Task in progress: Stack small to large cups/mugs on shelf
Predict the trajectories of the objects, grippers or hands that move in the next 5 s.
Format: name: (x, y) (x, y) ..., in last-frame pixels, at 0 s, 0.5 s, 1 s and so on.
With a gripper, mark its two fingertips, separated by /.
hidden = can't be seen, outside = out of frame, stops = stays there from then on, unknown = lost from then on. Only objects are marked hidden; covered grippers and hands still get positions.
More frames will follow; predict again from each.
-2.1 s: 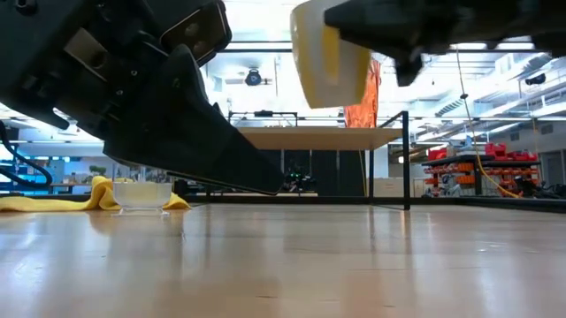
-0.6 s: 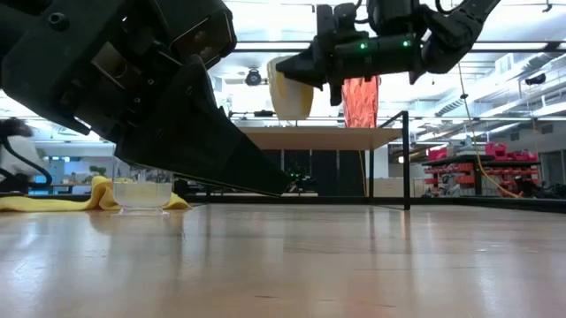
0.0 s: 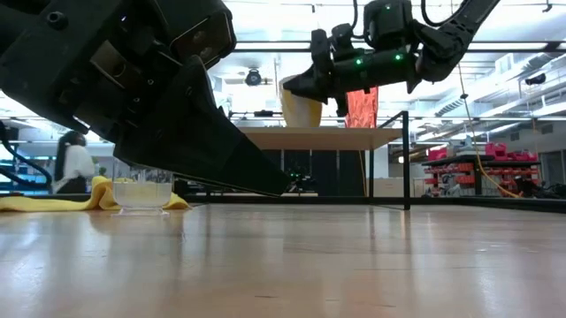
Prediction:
robot's left gripper: (282, 191)/(286, 186) (282, 191)/(286, 186) (282, 191)/(286, 186) (283, 190)/(286, 186) (282, 191)/(286, 186) (281, 192)/(285, 189) (281, 193)/(284, 190) (290, 190)/(296, 187) (295, 190)/(304, 186) (299, 193)/(307, 191) (311, 60)/(318, 49)
robot's right gripper: (285, 85)/(286, 86) (286, 87)/(287, 89) (285, 86)/(288, 90) (285, 85)/(288, 92) (285, 92)/(290, 99) (289, 89)/(294, 96) (308, 83)/(313, 90) (384, 126)/(388, 131) (383, 112)/(388, 114) (348, 82)/(352, 84) (333, 84)/(334, 85)

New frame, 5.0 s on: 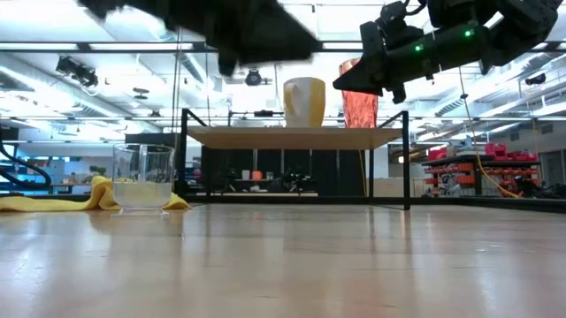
yellow and white mug: (304, 104) (304, 104) (304, 104) (301, 105) (294, 105) stops
robot's left gripper: (311, 60)/(318, 49) (270, 73)/(274, 70) (269, 95)/(272, 93) (278, 100)/(281, 98) (283, 99)/(286, 97) (285, 98)/(288, 96) (283, 96)/(285, 94) (283, 95)/(285, 93) (275, 97)/(277, 97) (270, 104)/(272, 103) (270, 104)/(272, 103)
robot's right gripper: (333, 84)/(334, 85) (334, 89)/(334, 89) (328, 87)/(328, 87) (320, 108)/(320, 108) (307, 104)/(307, 104) (308, 102)/(308, 102) (362, 46)/(362, 46) (388, 48)/(388, 48) (370, 70)/(370, 70) (357, 69)/(357, 69) (358, 78)/(358, 78)

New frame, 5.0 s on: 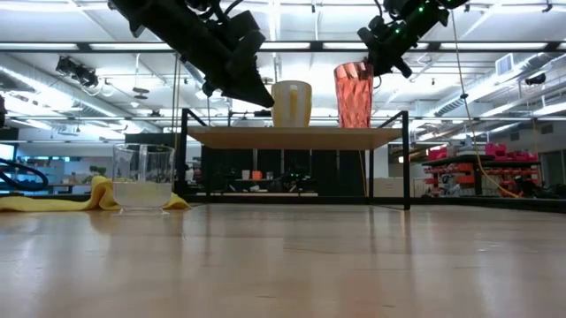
robot's left gripper: (270, 104)/(272, 103) (270, 104)/(272, 103) (270, 104)/(272, 103) (270, 104)/(272, 103) (271, 102)/(273, 101) (269, 94)/(270, 93) (244, 93)/(245, 93) (164, 111)/(164, 110) (81, 129)/(82, 128) (77, 156)/(78, 156) (92, 172)/(93, 172)
robot's right gripper: (358, 78)/(358, 78) (360, 79)/(360, 79) (360, 79)/(360, 79) (374, 75)/(374, 75) (412, 54)/(413, 55) (436, 47)/(436, 48) (425, 49)/(424, 51) (405, 74)/(404, 76) (388, 98)/(388, 100) (374, 112)/(374, 113) (352, 132)/(352, 133)

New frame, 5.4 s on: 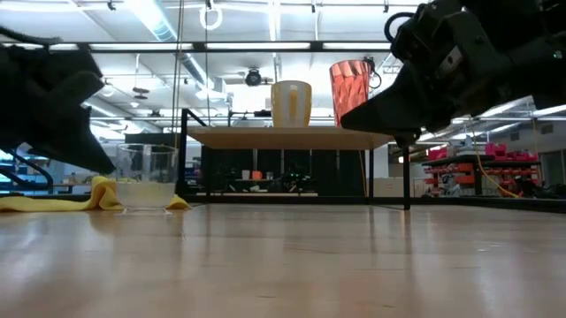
clear glass mug: (147, 178) (180, 179) (210, 180) stops
robot's left gripper: (111, 170)/(112, 170) (148, 169)/(149, 168) (181, 166)/(181, 166) (177, 167)/(179, 167) (163, 169)/(163, 169) (159, 169)/(160, 169) (163, 166)/(164, 165) (161, 167)/(163, 166) (179, 186)/(184, 184) (201, 176)/(206, 173) (208, 174)/(214, 172)
robot's right gripper: (341, 123)/(341, 124) (338, 121)/(338, 122) (338, 121)/(338, 122) (338, 121)/(338, 122) (342, 117)/(341, 118) (388, 86)/(387, 87) (292, 142)/(292, 142) (272, 154)/(273, 154) (248, 151)/(250, 152) (246, 158)/(246, 158) (245, 158)/(246, 158)

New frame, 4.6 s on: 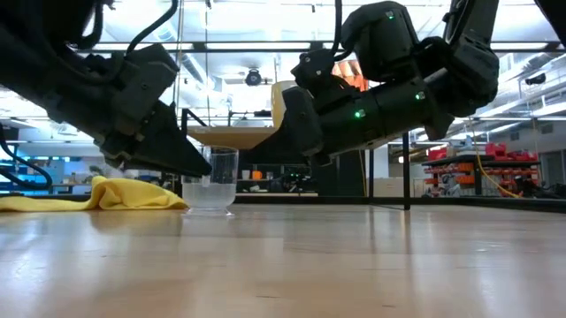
clear glass mug: (210, 180) (210, 180) (210, 180) (204, 179) (202, 177) (214, 139) (212, 79) (215, 75) (226, 90) (227, 102) (235, 109)
robot's left gripper: (205, 174)/(210, 171) (209, 173)/(215, 171) (217, 165)/(223, 161) (221, 164)/(223, 163) (221, 163)/(222, 163) (231, 116)/(231, 115) (219, 41)/(219, 40) (225, 51)/(225, 51) (232, 74)/(232, 74) (228, 81)/(228, 81) (238, 90)/(238, 90)
robot's right gripper: (246, 158)/(246, 158) (245, 158)/(246, 158) (245, 157)/(246, 158) (245, 157)/(245, 157) (246, 162)/(246, 162) (265, 172)/(266, 172) (322, 125)/(322, 125) (333, 127)/(334, 127) (335, 143)/(335, 143) (332, 166)/(332, 166) (327, 166)/(327, 166)

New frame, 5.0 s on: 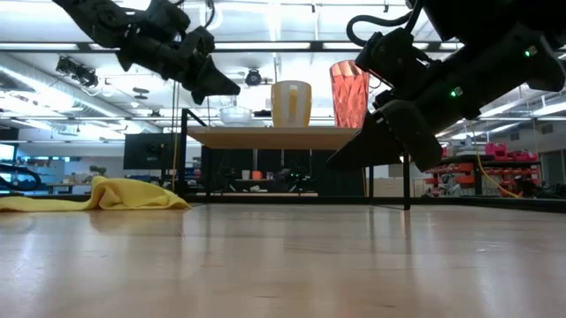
robot's left gripper: (238, 90)/(238, 90) (239, 100)/(240, 99) (238, 104)/(238, 101) (238, 102)/(239, 98) (233, 101)/(234, 96) (210, 99)/(210, 91) (204, 86)/(203, 78) (196, 59)/(194, 47) (193, 60)/(192, 47) (176, 6)/outside outside
robot's right gripper: (327, 166)/(327, 166) (327, 168)/(327, 168) (327, 168)/(327, 167) (327, 168)/(327, 168) (328, 169)/(328, 169) (329, 169)/(329, 169) (376, 82)/(376, 82) outside outside outside outside

